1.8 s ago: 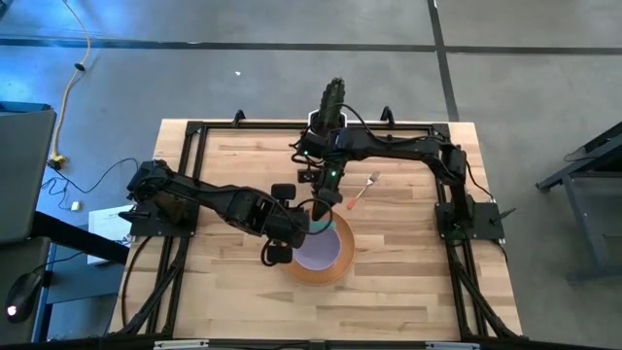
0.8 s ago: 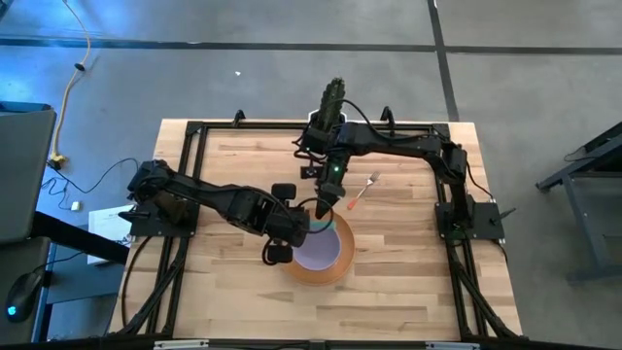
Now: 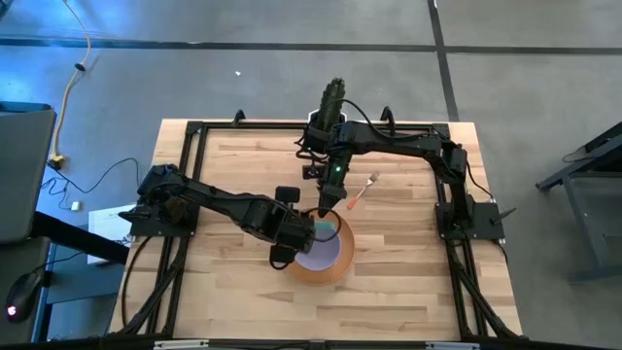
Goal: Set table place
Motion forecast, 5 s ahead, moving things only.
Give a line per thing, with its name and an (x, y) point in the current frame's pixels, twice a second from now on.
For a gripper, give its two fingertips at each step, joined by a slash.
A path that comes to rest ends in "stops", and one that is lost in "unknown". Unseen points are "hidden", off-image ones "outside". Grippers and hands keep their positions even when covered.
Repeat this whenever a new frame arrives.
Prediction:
spoon with teal handle: (307, 227) (307, 227) (307, 227) (305, 229) (305, 229) (306, 229) (313, 228) (332, 226) (337, 235) (342, 239) (335, 241)
robot's left gripper: (296, 222)/(296, 223) (296, 222)/(296, 223) (296, 222)/(296, 223) (296, 224)/(296, 225) (297, 223)/(297, 224) (297, 223)/(297, 224) (303, 216)/(302, 227) (285, 195)/(287, 214) stops
robot's right gripper: (321, 218)/(320, 216) (322, 224)/(321, 222) (322, 226)/(320, 223) (322, 228)/(321, 226) (319, 231)/(318, 228) (319, 229)/(319, 228) (320, 228)/(320, 228) (348, 226)/(348, 226) (353, 237)/(353, 237) (357, 240)/(357, 240) (351, 244)/(351, 244)

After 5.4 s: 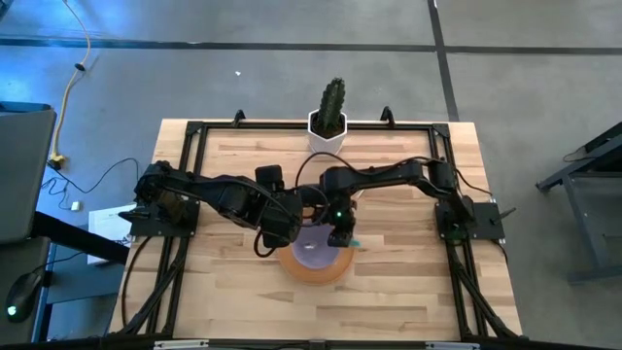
fork with orange handle: (363, 191) (363, 191) (363, 191) (363, 191) (363, 191) (363, 191) (363, 191) (363, 191) (365, 191) (364, 187) (367, 208)
robot's left gripper: (285, 194)/(287, 211) (285, 194)/(287, 212) (284, 194)/(287, 211) (284, 193)/(284, 211) (261, 189)/(264, 205) (248, 176)/(254, 191) (238, 163)/(241, 179) (230, 162)/(232, 177) stops
robot's right gripper: (347, 246)/(347, 244) (340, 241)/(341, 236) (345, 195)/(348, 189) (352, 195)/(357, 193) (356, 194)/(362, 194) (361, 188)/(366, 188) (358, 193)/(363, 195) (360, 188)/(364, 191) (364, 189)/(366, 190) (367, 200)/(367, 200) (369, 220)/(369, 220)

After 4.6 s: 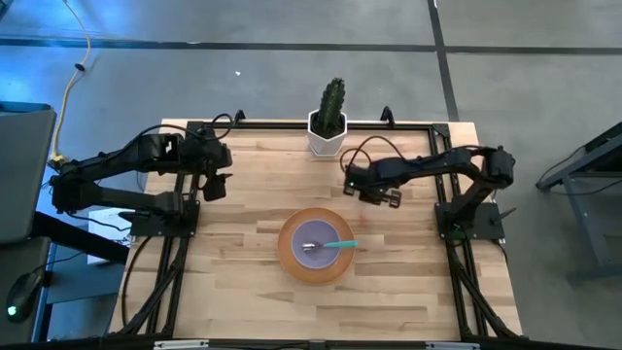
fork with orange handle: (363, 186) (367, 214) (370, 236) stops
robot's left gripper: (229, 159)/(232, 174) (230, 159)/(232, 174) (230, 159)/(232, 174) (230, 159)/(232, 174) (229, 159)/(232, 174) (229, 159)/(232, 174) (229, 159)/(232, 174) (228, 158)/(230, 170) (231, 178)/(231, 178) (234, 184)/(234, 184) (234, 190)/(234, 190)
robot's right gripper: (366, 202)/(366, 202) (372, 227)/(372, 227) (371, 236)/(371, 236) (370, 234)/(370, 234) (368, 236)/(368, 236) (365, 237)/(368, 237) (366, 233)/(371, 233) (398, 203)/(399, 203) (421, 156)/(421, 156) (412, 155)/(412, 155) (409, 177)/(409, 177)

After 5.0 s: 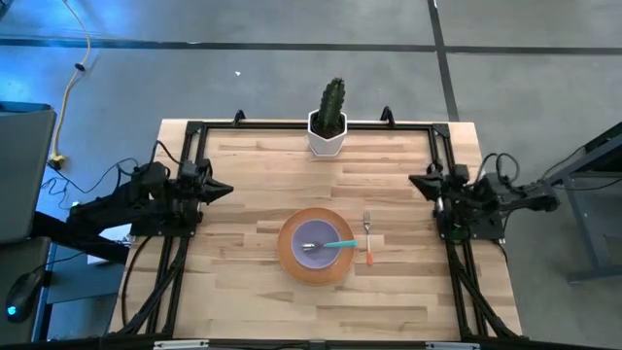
robot's left gripper: (234, 190)/(234, 190) (235, 195)/(235, 195) (244, 201)/(244, 201) (247, 191)/(247, 191) (247, 190)/(247, 190) (244, 212)/(244, 212) (246, 206)/(246, 206) stops
robot's right gripper: (409, 177)/(409, 177) (395, 196)/(395, 196) (395, 193)/(395, 193) (395, 190)/(395, 190) (394, 196)/(394, 196) (393, 193)/(393, 193) (387, 197)/(387, 197) stops

